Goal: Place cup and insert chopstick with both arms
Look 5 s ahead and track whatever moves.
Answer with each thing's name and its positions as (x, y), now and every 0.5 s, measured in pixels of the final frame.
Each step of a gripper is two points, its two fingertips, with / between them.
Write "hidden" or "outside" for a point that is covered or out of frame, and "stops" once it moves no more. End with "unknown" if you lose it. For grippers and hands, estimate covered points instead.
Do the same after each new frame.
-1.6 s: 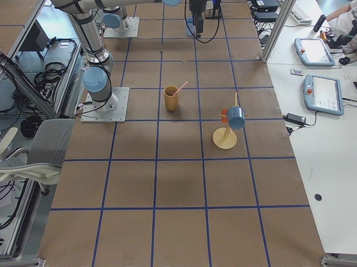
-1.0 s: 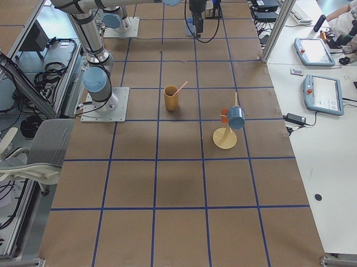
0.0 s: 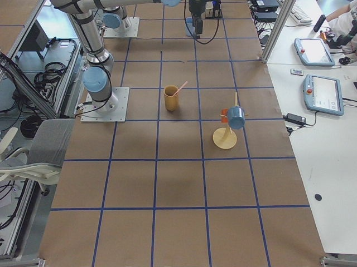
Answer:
robot's left gripper: outside outside outside outside (197, 3)/(196, 9) (192, 18)/(191, 25) (190, 24)/(190, 29) (192, 25)/(192, 26) (193, 34)/(194, 35) (202, 43)/(202, 44) (206, 51)/(206, 51)
robot's right gripper: (195, 27)/(198, 38) (195, 27)/(197, 38) (194, 26)/(197, 37) (193, 25)/(196, 37) (191, 26)/(193, 38) (191, 38)/(192, 50) (185, 55)/(185, 66) (185, 70)/(186, 81) (186, 77)/(188, 89) (186, 79)/(188, 90) (184, 81)/(185, 89)

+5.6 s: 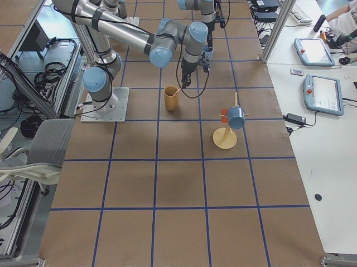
pink chopstick: (177, 91) (178, 86) (179, 82) (189, 66) (207, 41) (213, 33) (211, 36) (210, 38) (212, 41) (215, 45) (215, 46)
robot's left gripper: (210, 46)/(211, 50) (210, 23)/(212, 30) (200, 5)/(202, 12) outside outside outside stops
robot's right gripper: (183, 82)/(184, 88) (184, 84)/(184, 86) (186, 78)/(186, 80) (196, 46)/(197, 48) (216, 19)/(216, 21) (223, 15)/(224, 16) (218, 19)/(219, 20) (213, 24)/(214, 25) (212, 31)/(213, 32) (214, 22)/(215, 28) (211, 14)/(213, 22)

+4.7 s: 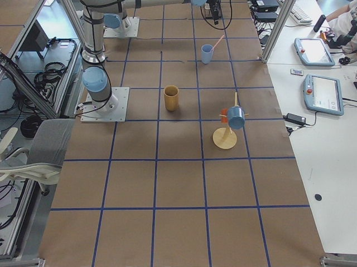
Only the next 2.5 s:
robot's right gripper: (214, 17)/(217, 24) (209, 15)/(211, 23) (200, 20)/(203, 31) (195, 27)/(198, 39) (193, 31)/(197, 42) (193, 31)/(195, 42)

